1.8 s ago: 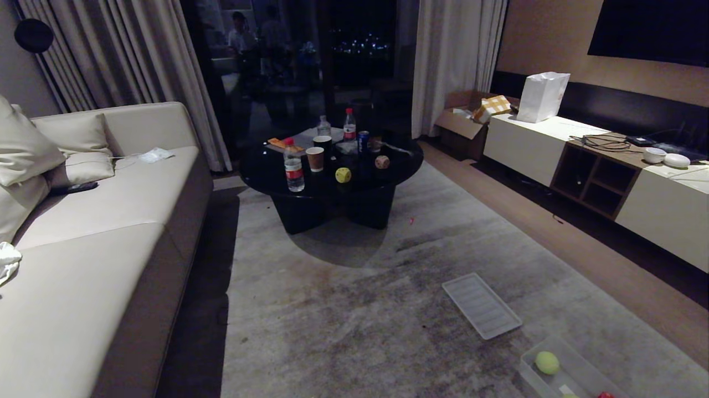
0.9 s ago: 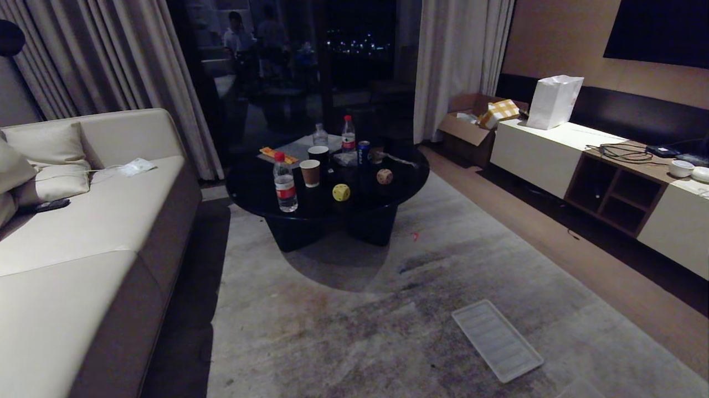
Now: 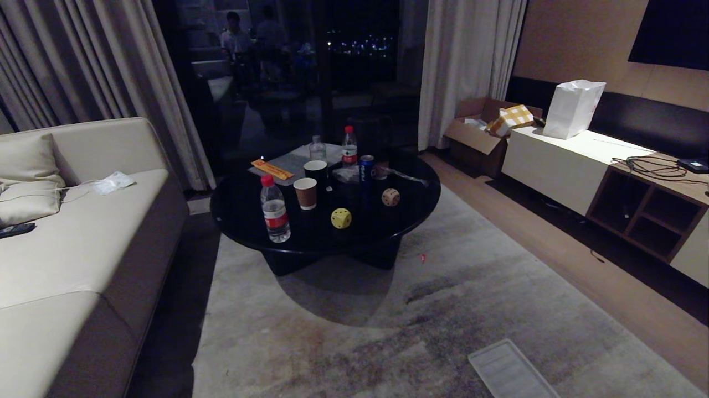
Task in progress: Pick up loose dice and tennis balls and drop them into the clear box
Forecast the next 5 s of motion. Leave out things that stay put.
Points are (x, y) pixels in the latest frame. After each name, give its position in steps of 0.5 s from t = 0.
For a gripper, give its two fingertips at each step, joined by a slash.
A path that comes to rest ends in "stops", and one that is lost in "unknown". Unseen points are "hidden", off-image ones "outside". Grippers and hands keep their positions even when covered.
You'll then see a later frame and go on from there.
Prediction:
wooden die: (390, 197) (395, 212) (399, 230) (405, 252) (412, 279) (416, 292) (417, 291) (421, 283) (425, 277) (430, 273) (430, 273)

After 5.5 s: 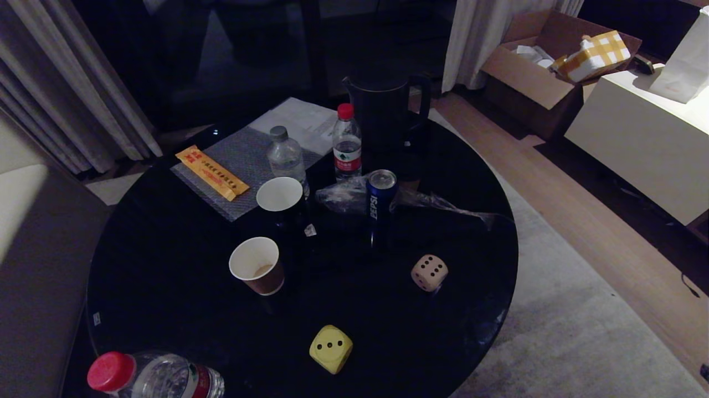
wooden die: (430, 273) (430, 273) (430, 273) (430, 273) (430, 273) (430, 273) (430, 273) (439, 269) (477, 270) (570, 303) (649, 341)
robot's right gripper: (701, 359)/(702, 359) (572, 274)/(572, 274) (484, 265)/(490, 264) (451, 266)/(475, 252) (433, 285)/(459, 256) (418, 277)/(445, 244) (416, 279)/(445, 246) (429, 273)/(445, 256) (456, 278)/(474, 263) (550, 287)/(577, 279) (656, 379)/(692, 373)

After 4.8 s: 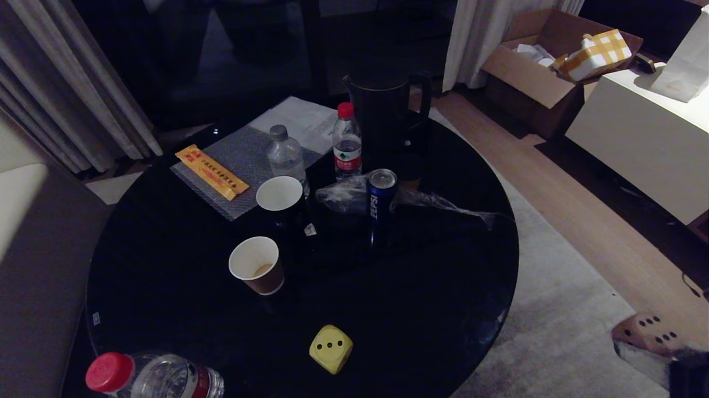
robot's right gripper: (620, 340)/(653, 334) outside outside outside stops

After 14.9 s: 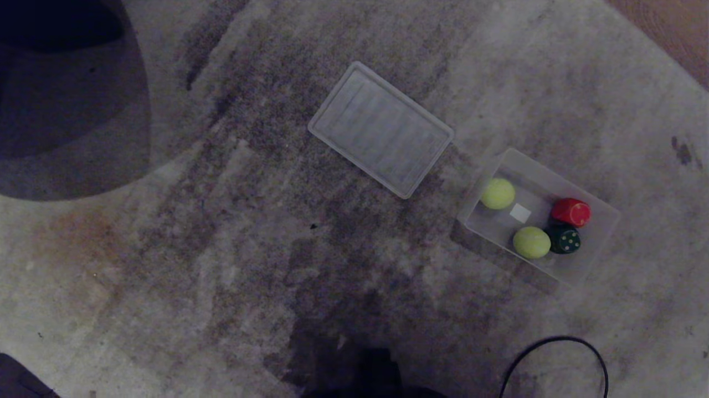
wooden die: hidden hidden (706, 284) (644, 246) (585, 210) (564, 201) (543, 191) (535, 187) stops
robot's right gripper: outside outside outside (622, 238)/(655, 248) (539, 207)/(567, 217) (530, 218)/(573, 229) (585, 273)/(611, 278) (681, 375)/(683, 375) outside outside outside

